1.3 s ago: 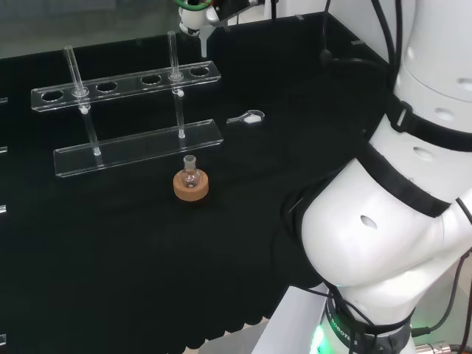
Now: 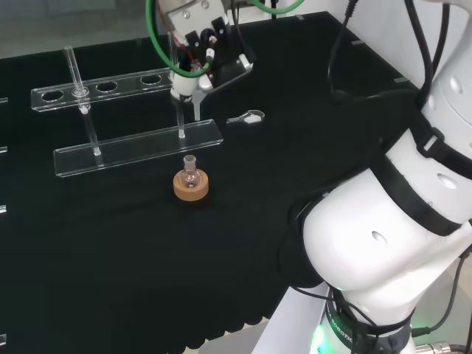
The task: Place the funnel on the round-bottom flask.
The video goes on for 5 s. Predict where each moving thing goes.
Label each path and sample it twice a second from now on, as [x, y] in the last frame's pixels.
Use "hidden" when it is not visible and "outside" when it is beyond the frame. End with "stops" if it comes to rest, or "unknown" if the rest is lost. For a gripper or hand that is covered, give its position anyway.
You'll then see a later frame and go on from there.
translucent plastic funnel: [195, 91] [190, 105] [186, 118] [185, 119] [184, 120] [187, 127] [190, 134] [190, 138] [189, 142] stops
robot's hand: [196, 77] [187, 98] [187, 107] [187, 115] [183, 108] [188, 118] [183, 125] [183, 130] [188, 134] stops

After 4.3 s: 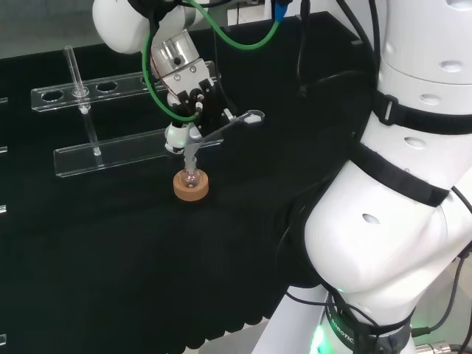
robot's hand: [187, 135] [186, 136] [186, 135] [179, 137] [180, 138] [181, 139] [181, 141] [181, 140] [188, 139] [176, 135] [171, 112]

